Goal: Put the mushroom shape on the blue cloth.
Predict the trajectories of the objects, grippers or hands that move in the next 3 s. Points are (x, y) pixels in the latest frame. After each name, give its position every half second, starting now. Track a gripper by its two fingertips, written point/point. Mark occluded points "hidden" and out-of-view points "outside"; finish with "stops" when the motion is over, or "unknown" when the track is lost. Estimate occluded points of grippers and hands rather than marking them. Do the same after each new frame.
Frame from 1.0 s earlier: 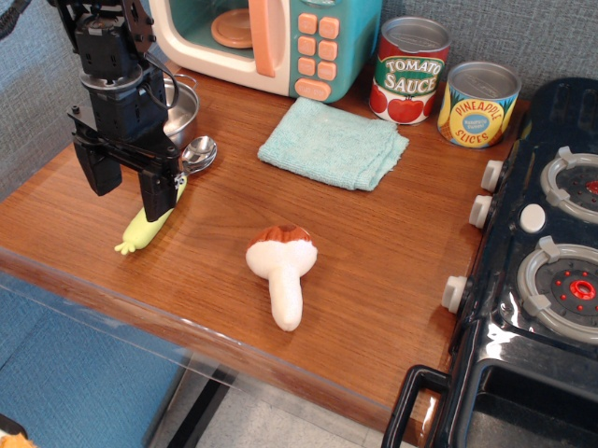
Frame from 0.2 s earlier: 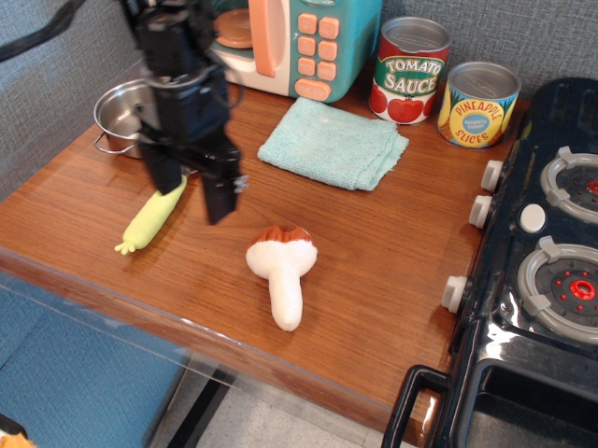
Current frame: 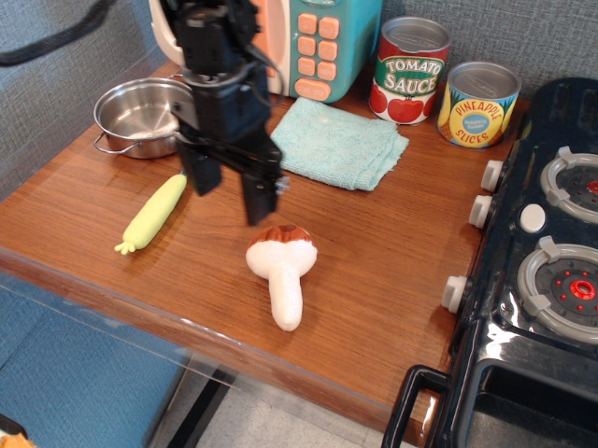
white and brown plush mushroom: (283, 269) (283, 270) (282, 276) (295, 192) (328, 116) (332, 120) (337, 129)
black robot gripper: (206, 190)/(259, 221) (249, 232)/(303, 263) (259, 257)/(304, 285) (271, 170)/(316, 194) (306, 104)/(349, 120) (303, 104)/(355, 124) (300, 94)/(355, 116)

